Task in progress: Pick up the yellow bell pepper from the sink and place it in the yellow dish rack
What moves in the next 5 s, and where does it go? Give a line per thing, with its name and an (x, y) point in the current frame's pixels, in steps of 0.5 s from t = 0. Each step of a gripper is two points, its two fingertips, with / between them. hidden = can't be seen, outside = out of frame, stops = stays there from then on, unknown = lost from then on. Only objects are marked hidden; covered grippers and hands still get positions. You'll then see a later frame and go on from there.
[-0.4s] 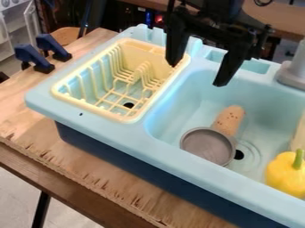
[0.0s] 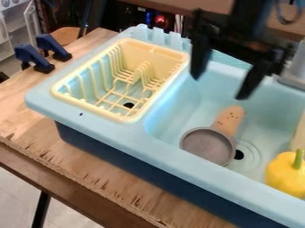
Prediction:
yellow bell pepper: (289, 177) (289, 177) (289, 177) (289, 177) (289, 177) (289, 177) (289, 177) (286, 175) (280, 152) (195, 108) (121, 76)
black robot gripper: (196, 79)/(240, 99) (230, 115)/(267, 135) (265, 152)/(294, 172) (273, 162)/(303, 183) (263, 155)/(303, 176) (270, 159)/(303, 174) (277, 164)/(303, 173) (284, 165)/(300, 170) (284, 137)/(297, 142) (191, 88)/(203, 91) (111, 56)/(121, 57)

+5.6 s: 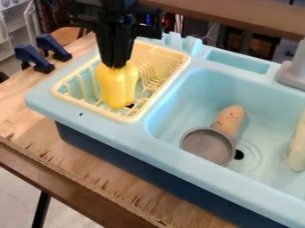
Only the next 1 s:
yellow bell pepper: (117, 83) (119, 93) (124, 97)
black robot gripper: (110, 66)/(119, 68) (113, 78)/(123, 79) (116, 84)/(129, 86)

